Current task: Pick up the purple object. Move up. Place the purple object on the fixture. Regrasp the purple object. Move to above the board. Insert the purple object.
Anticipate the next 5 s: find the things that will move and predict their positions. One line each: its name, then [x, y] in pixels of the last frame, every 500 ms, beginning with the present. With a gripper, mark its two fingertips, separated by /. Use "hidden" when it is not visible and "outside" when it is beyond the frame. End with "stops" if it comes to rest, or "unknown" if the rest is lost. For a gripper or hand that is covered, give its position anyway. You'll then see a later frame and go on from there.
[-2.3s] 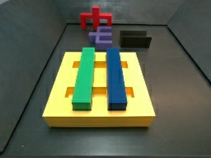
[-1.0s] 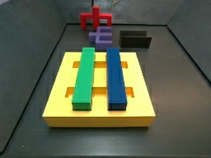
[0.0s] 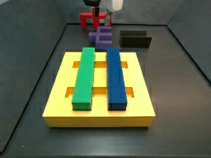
purple three-pronged block: [102, 38] [102, 38] [102, 38] [102, 38] [102, 37] [102, 37] [103, 36] [103, 35] [103, 32] [106, 27] [110, 23]
robot gripper: [97, 17]/[107, 26] [99, 22]/[103, 33] [95, 27]/[93, 38] [93, 31]/[91, 42] [93, 34]/[91, 43] [94, 35]/[93, 41] [94, 35]/[93, 40] [95, 33]/[94, 39] [95, 30]/[94, 35] [97, 25]/[97, 30] [100, 21]/[100, 25]

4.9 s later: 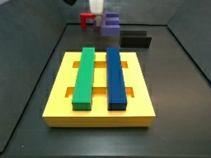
purple three-pronged block: [108, 23] [115, 21] [120, 22] [123, 22] [124, 17] [124, 11] [125, 8] [126, 7] [128, 11] [131, 17] [134, 23]
robot gripper: [99, 21]/[99, 26] [104, 18]/[105, 23] [108, 18]/[111, 23] [111, 17]/[115, 22] [113, 12]/[119, 16] [115, 6]/[123, 8] [116, 4]/[126, 4] [119, 4]/[130, 3] [122, 7]/[133, 7] [126, 13]/[137, 12] [130, 18]/[141, 18]

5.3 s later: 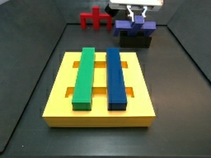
purple three-pronged block: [135, 27] [139, 30] [137, 32] [136, 34] stops
robot gripper: [133, 22]/[143, 21] [136, 26]/[147, 26] [132, 28]/[144, 28] [125, 27]/[148, 27] [127, 25]/[151, 25] [129, 22]/[152, 24] [129, 21]/[151, 23] [128, 19]/[150, 21] [131, 19]/[154, 20] [131, 26]/[152, 26] [129, 29]/[150, 29]

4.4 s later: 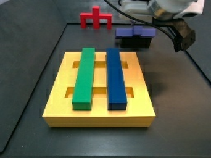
purple three-pronged block: [136, 34] [136, 34] [136, 34] [136, 34] [136, 34] [136, 33] [136, 33] [136, 33] [138, 27] hidden hidden
robot gripper: [131, 25]/[153, 26] [130, 28]/[151, 28] [127, 31]/[148, 31] [127, 32]/[148, 32] [126, 33]/[147, 33] [130, 33]/[143, 33] [132, 32]/[142, 32] [133, 32]/[142, 32] [135, 25]/[146, 25] outside outside

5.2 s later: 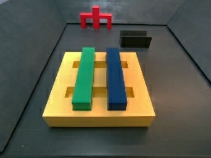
purple three-pronged block: hidden hidden [108, 0] [107, 0] [105, 0] [101, 0] [99, 2] [101, 22] [102, 45] [101, 57] [100, 63]
robot gripper: outside outside outside outside outside outside outside [90, 26]/[114, 27] [90, 36]/[114, 36] [89, 49]/[113, 49] [88, 57]/[111, 56]

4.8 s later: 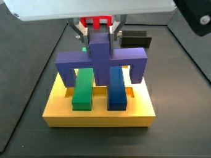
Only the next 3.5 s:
purple three-pronged block: [101, 62] [100, 65] [99, 68] [97, 73] [96, 76] [100, 78] [98, 79] [97, 79]
robot gripper: [89, 55]/[112, 54] [88, 59]/[110, 58] [87, 63]/[109, 61] [86, 67]/[107, 66] [84, 70]/[105, 69] [89, 73]/[109, 72] [87, 74]/[107, 73] [86, 74]/[106, 74]

